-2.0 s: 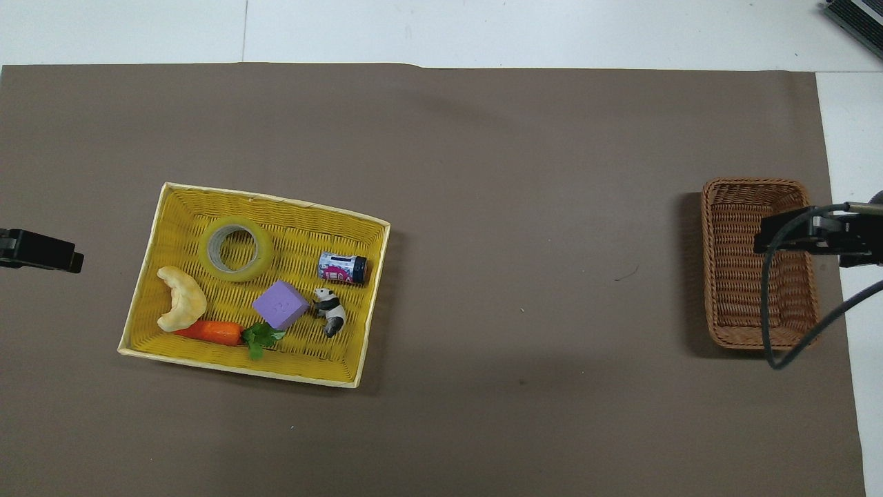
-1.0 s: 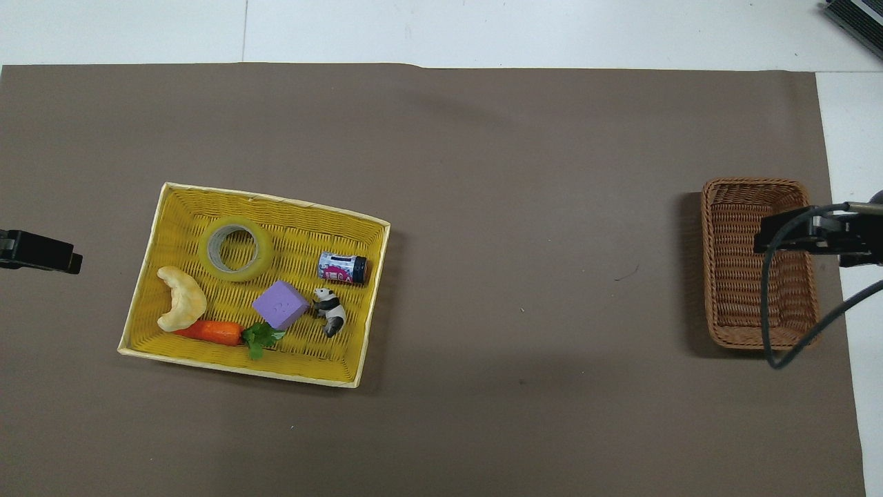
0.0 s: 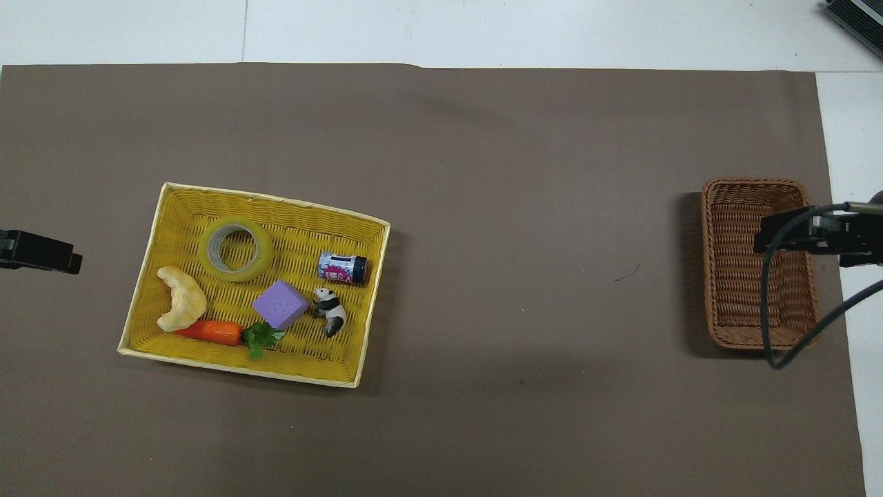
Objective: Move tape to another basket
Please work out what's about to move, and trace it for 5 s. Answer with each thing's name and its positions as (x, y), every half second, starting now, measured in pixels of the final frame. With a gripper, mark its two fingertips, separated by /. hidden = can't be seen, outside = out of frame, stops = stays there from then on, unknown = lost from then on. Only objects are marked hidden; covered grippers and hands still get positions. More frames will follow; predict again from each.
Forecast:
yellow tape roll: (236, 250) (236, 250) (236, 250) (236, 250) (236, 250) (236, 250) (242, 259) (238, 255) (236, 250) (286, 252) (392, 248)
robot's left gripper: (71, 263)/outside (79, 269)/(1, 263) (50, 272)/outside (76, 264)/(10, 252) (156, 252)/(103, 243) (217, 256)/(172, 249) (226, 260)/(205, 257) (221, 253)/(211, 253) (208, 245)/(198, 245) (265, 251)/(254, 251) (377, 252)/(365, 254)

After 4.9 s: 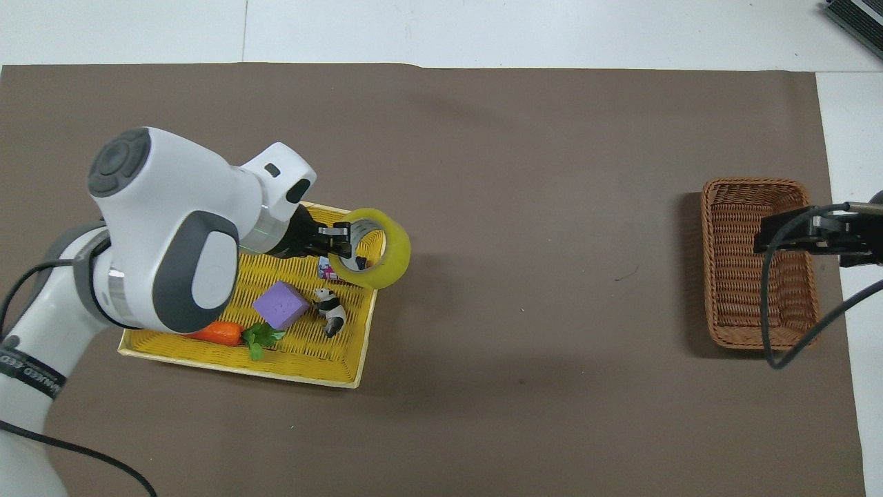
yellow tape roll: (370, 248) (447, 248) (509, 252) (535, 258) (540, 260) (546, 256) (567, 258) (576, 252) (584, 242) (624, 230) (658, 220)
robot's left gripper: (348, 249)/(336, 250) (429, 258)/(416, 261) (479, 253)/(467, 257) (509, 265)/(496, 270) (509, 266)/(497, 271) (519, 263)/(506, 269) (541, 278)/(528, 283) (546, 254)/(533, 260) (556, 245)/(532, 257) (534, 213)/(489, 257) (401, 192)/(353, 225)
robot's right gripper: (840, 256)/(760, 244) (840, 256)/(760, 244) (840, 256)/(760, 244) (840, 256)/(760, 244) (819, 247)/(741, 240) (663, 233)/(599, 235) (623, 232)/(567, 232) (614, 234)/(566, 243) (594, 238)/(585, 240) (629, 230)/(629, 230) (678, 215)/(678, 215)

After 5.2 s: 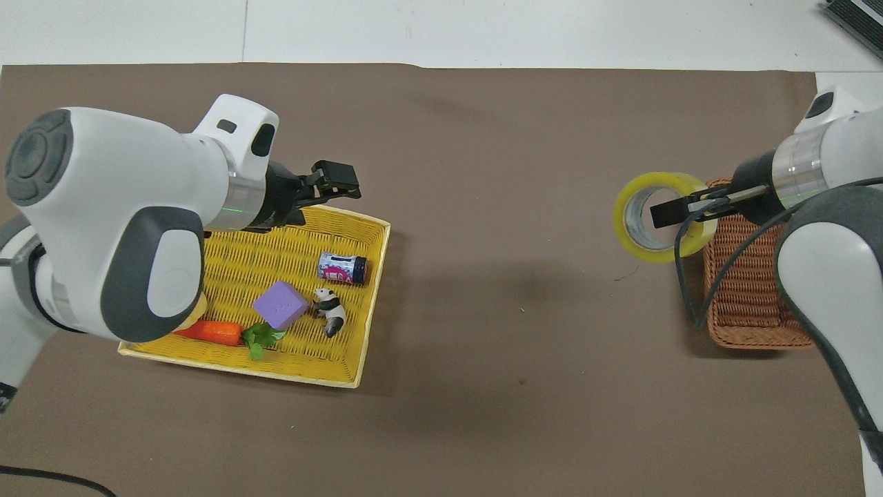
yellow tape roll: (665, 217) (665, 217) (670, 218) (707, 229) (757, 236) (756, 257) (757, 265) (761, 260) stops
robot's left gripper: (355, 189)/(305, 215) (245, 206)/(184, 209) (148, 234)/(79, 226) (108, 244)/(30, 235) (110, 244)/(32, 234) (116, 245)/(38, 234) (91, 243)/(12, 236) (86, 243)/(6, 237) (79, 239)/outside (62, 226)/outside (65, 226)/outside
robot's right gripper: (676, 214)/(676, 214) (676, 213)/(676, 213) (677, 214)/(677, 214) (714, 224)/(714, 224) (770, 234)/(770, 234) (766, 253)/(766, 253) (773, 257)/(748, 262) (800, 223)/(757, 224) (808, 196)/(752, 194) (788, 209)/(724, 198) (865, 222)/(790, 207)

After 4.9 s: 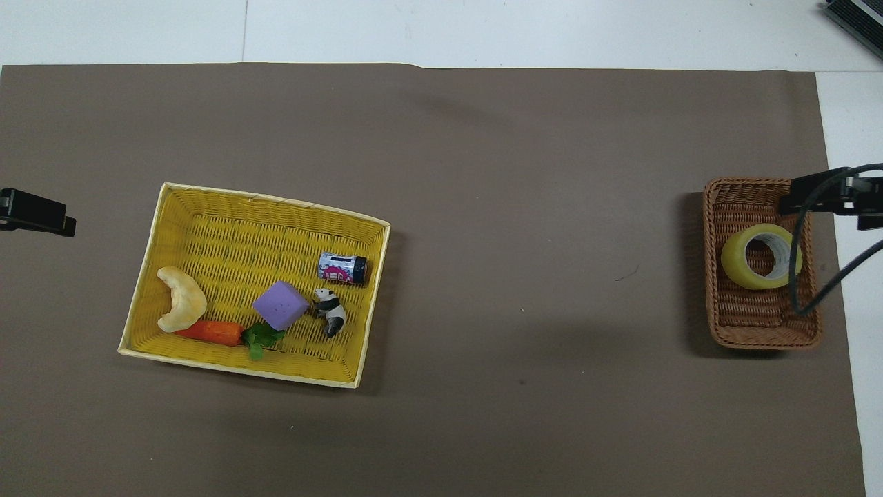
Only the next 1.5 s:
robot's right gripper: (856, 219)/(783, 205) (872, 241)/(793, 229) outside/(806, 245) outside/(816, 245)

